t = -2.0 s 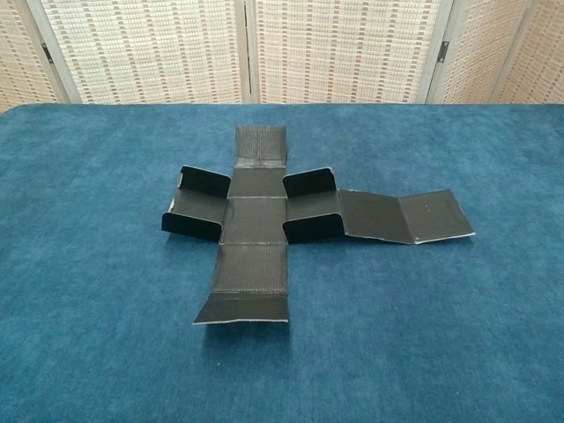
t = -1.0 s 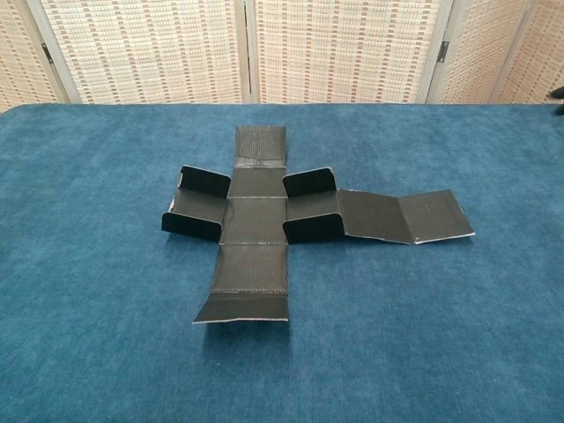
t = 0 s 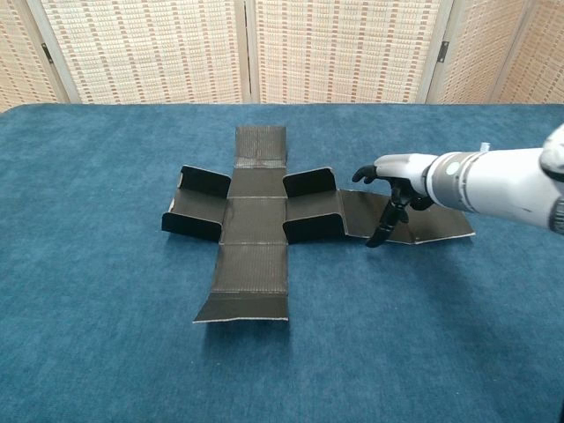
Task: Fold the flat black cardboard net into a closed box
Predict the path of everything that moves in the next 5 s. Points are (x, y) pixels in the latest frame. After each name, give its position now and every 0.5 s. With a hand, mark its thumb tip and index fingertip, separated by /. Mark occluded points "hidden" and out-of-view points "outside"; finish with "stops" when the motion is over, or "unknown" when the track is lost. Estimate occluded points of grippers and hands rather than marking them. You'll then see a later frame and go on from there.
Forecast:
black cardboard box: (284, 220) (284, 220) (281, 223) (271, 239) (256, 249) (253, 250) (241, 254) (234, 263) (231, 270) stops
left robot hand: outside outside outside (0, 225)/(23, 144) (97, 248)/(134, 162) (141, 258)/(175, 167) (176, 247)/(199, 150) (180, 269)/(209, 178) (179, 290)/(208, 204) (183, 305)/(205, 224) (182, 308)/(204, 229)
right robot hand: (368, 245)/(354, 180) (360, 249)/(346, 187) (355, 244)/(341, 188) (348, 246)/(330, 188) (337, 254)/(315, 194) (332, 255)/(308, 194) (309, 244)/(267, 184) (293, 232)/(225, 184) (283, 232)/(195, 195) (275, 236)/(173, 208) (279, 220)/(189, 189)

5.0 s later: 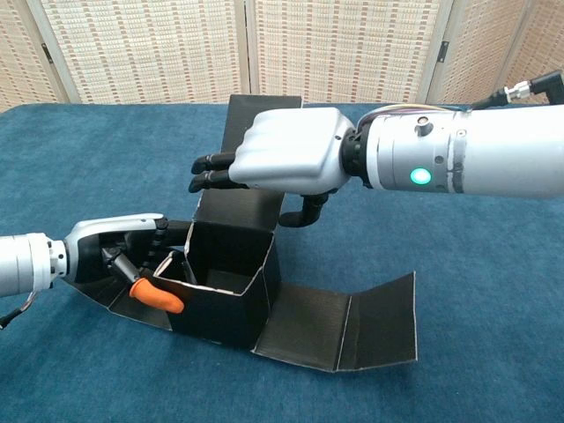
black cardboard box: (233, 271) (215, 234) (164, 145) (133, 83) (135, 99) (153, 144) (170, 185) (184, 215) (202, 245) (201, 251) (202, 251)
left robot hand: (182, 308)/(204, 229) (169, 266)/(187, 200) (121, 164)/(140, 129) (83, 79)/(114, 69) (84, 102)/(110, 85) (106, 164)/(132, 127) (133, 216)/(160, 158) (155, 254)/(178, 183) (172, 289)/(195, 210) (174, 292)/(197, 212) (172, 294)/(196, 213)
right robot hand: (279, 220)/(189, 189) (300, 171)/(218, 95) (411, 94)/(397, 15) (347, 109)/(331, 0) (246, 95)/(205, 0) (220, 132)/(149, 16) (229, 192)/(128, 65) (242, 240)/(141, 140) (258, 269)/(167, 193) (248, 274)/(163, 212) (246, 271)/(175, 220)

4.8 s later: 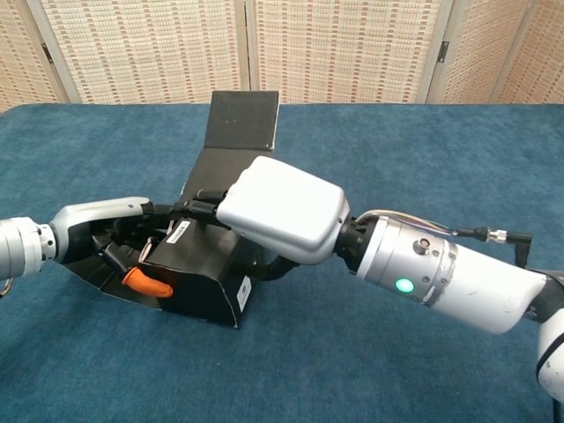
black cardboard box: (200, 249) (204, 254) (204, 256) (201, 256) (201, 256) (204, 257) (205, 257) (205, 255) (213, 246) (215, 241) (215, 241)
left robot hand: (172, 292)/(196, 213) (172, 297)/(196, 213) (175, 303)/(199, 216) (178, 304)/(200, 218) (180, 302)/(201, 219) (182, 303)/(202, 220) (183, 303)/(202, 220) (182, 299)/(200, 219) (183, 289)/(198, 212) (182, 280)/(200, 194) (148, 257)/(166, 162)
right robot hand: (244, 271)/(167, 216) (249, 272)/(186, 226) (246, 270)/(185, 226) (246, 272)/(184, 228) (260, 270)/(200, 222) (270, 281)/(211, 235) (268, 292)/(215, 254) (267, 292)/(221, 261) (284, 281)/(236, 251) (321, 258)/(227, 188) (315, 290)/(278, 206)

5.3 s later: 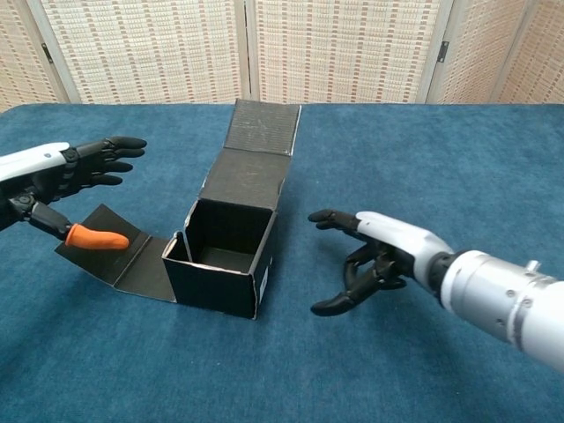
black cardboard box: (215, 241) (211, 237) (209, 221) (201, 197) (208, 138) (233, 110) (234, 142) (227, 170) (240, 201) (244, 225) (240, 238)
left robot hand: (129, 242)/(146, 143) (118, 234)/(137, 137) (115, 234)/(137, 137) (101, 233)/(119, 142) (109, 263)/(127, 214) (139, 260)/(178, 206) (136, 192)/(160, 135) (149, 174)/(175, 113) (189, 213)/(217, 167) (198, 250)/(229, 217) (189, 281)/(222, 245)
right robot hand: (311, 308)/(308, 218) (236, 293)/(256, 204) (231, 278)/(250, 197) (212, 244)/(239, 180) (209, 176)/(244, 136) (246, 151)/(278, 122) (252, 190)/(284, 145) (247, 226)/(276, 163) (256, 259)/(275, 189) (261, 288)/(275, 212) (264, 304)/(272, 222)

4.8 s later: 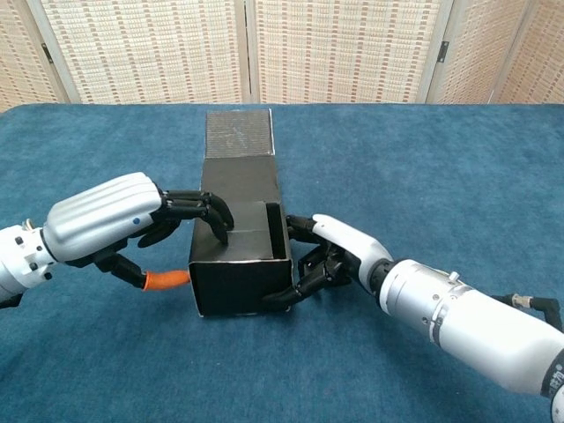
black cardboard box: (241, 236) (240, 241) (238, 245) (233, 249) (229, 242) (234, 221) (222, 228) (223, 228) (223, 228) (223, 228) (219, 218)
left robot hand: (194, 275)/(226, 243) (182, 289)/(217, 247) (183, 300)/(216, 258) (185, 305)/(214, 266) (183, 294)/(206, 256) (169, 256)/(222, 171) (153, 251)/(194, 149) (150, 261)/(182, 169) (166, 271)/(189, 189) (182, 280)/(199, 199) (187, 268)/(197, 192)
right robot hand: (263, 301)/(272, 221) (265, 307)/(272, 223) (266, 312)/(270, 224) (262, 317)/(266, 226) (257, 308)/(264, 221) (254, 284)/(268, 207) (241, 295)/(257, 205) (264, 308)/(267, 213) (326, 269)/(324, 170) (349, 203)/(353, 106) (347, 204)/(357, 129)

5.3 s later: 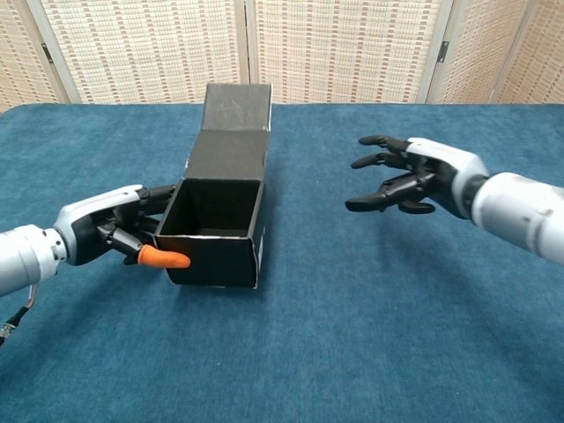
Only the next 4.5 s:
black cardboard box: (217, 212) (216, 210) (213, 227) (203, 244) (205, 247) (209, 245) (215, 242) (227, 239) stops
left robot hand: (189, 262)/(196, 188) (185, 265)/(192, 184) (186, 273)/(195, 196) (174, 276)/(188, 197) (145, 271)/(170, 180) (130, 255)/(159, 158) (122, 237)/(153, 136) (70, 219)/(95, 120) (0, 194)/(15, 101) outside
right robot hand: (345, 204)/(359, 141) (249, 156)/(271, 117) (200, 143)/(209, 102) (195, 228)/(187, 138) (205, 253)/(176, 151) (215, 262)/(182, 183) (225, 268)/(194, 221) (283, 196)/(250, 149) (396, 160)/(363, 100) outside

